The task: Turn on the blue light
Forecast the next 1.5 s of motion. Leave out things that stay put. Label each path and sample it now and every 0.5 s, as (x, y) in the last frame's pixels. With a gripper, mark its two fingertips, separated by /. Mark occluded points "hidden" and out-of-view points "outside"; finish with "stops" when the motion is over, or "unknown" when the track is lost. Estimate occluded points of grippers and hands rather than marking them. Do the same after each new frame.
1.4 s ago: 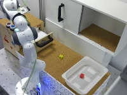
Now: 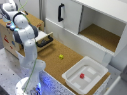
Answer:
gripper: (13, 23)/(13, 23) (13, 21)/(13, 21) (15, 16)/(13, 17) (17, 15)/(10, 17)

